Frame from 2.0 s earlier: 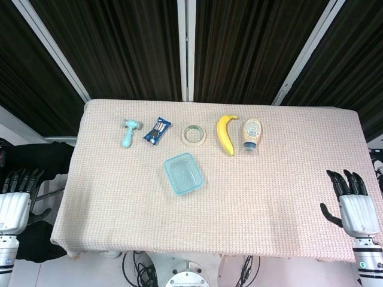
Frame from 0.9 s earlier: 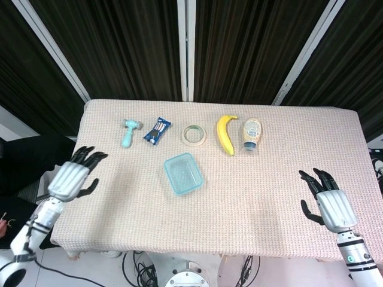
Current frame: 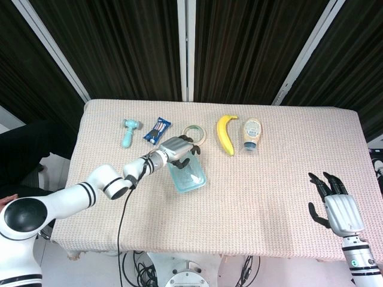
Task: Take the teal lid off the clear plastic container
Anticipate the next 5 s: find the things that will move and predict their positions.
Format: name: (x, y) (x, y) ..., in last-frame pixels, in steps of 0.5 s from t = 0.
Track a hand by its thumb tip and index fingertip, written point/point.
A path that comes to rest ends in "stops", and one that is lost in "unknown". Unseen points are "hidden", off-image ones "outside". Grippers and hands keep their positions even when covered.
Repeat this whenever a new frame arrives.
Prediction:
teal lid: (186, 172) (184, 174) (177, 183) (175, 188) (175, 188) (175, 188) (176, 188) (177, 188) (178, 189) (189, 183) (196, 176)
clear plastic container: (186, 173) (184, 175) (177, 183) (176, 189) (176, 189) (176, 189) (176, 189) (177, 189) (178, 190) (189, 184) (196, 178)
left robot hand: (189, 160)/(199, 153) (188, 158)/(198, 152) (172, 165)/(182, 155) (167, 175)/(177, 158) (159, 188)/(177, 157) (155, 200)/(176, 170) (159, 201)/(176, 171) (160, 201)/(175, 169) (163, 203)/(179, 170) (178, 197)/(191, 165) (186, 191)/(196, 158)
right robot hand: (310, 203)/(309, 173) (312, 204)/(311, 174) (308, 204)/(306, 174) (304, 203)/(301, 173) (300, 200)/(297, 171) (298, 200)/(294, 171) (298, 200)/(294, 171) (299, 197)/(296, 167) (292, 199)/(288, 170) (249, 210)/(239, 187) (219, 202)/(209, 187)

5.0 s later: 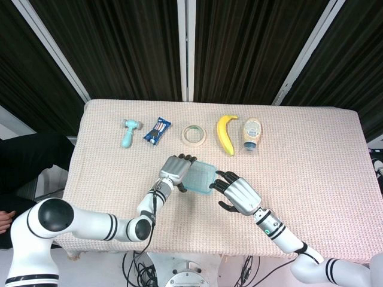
teal lid: (196, 176) (196, 176) (196, 177) (196, 177) (196, 177) (196, 176) (196, 176) (197, 177) (197, 176) (197, 173) (235, 157)
clear plastic container: (196, 178) (196, 178) (196, 178) (196, 178) (196, 178) (196, 178) (196, 178) (196, 182) (194, 185) stops
left robot hand: (186, 191)/(196, 158) (186, 190)/(196, 158) (186, 191)/(196, 159) (186, 191)/(196, 159) (185, 191)/(195, 159) (185, 191)/(195, 159) (185, 191)/(195, 159) (185, 195)/(197, 163) (184, 193)/(196, 159) (165, 182)/(175, 147) (127, 167)/(127, 129)
right robot hand: (219, 202)/(209, 187) (212, 199)/(203, 182) (208, 197)/(199, 182) (206, 197)/(199, 182) (205, 197)/(199, 181) (206, 195)/(200, 180) (206, 193)/(201, 179) (205, 186)/(202, 178) (204, 186)/(201, 179) (211, 181)/(208, 173) (243, 160)/(242, 153)

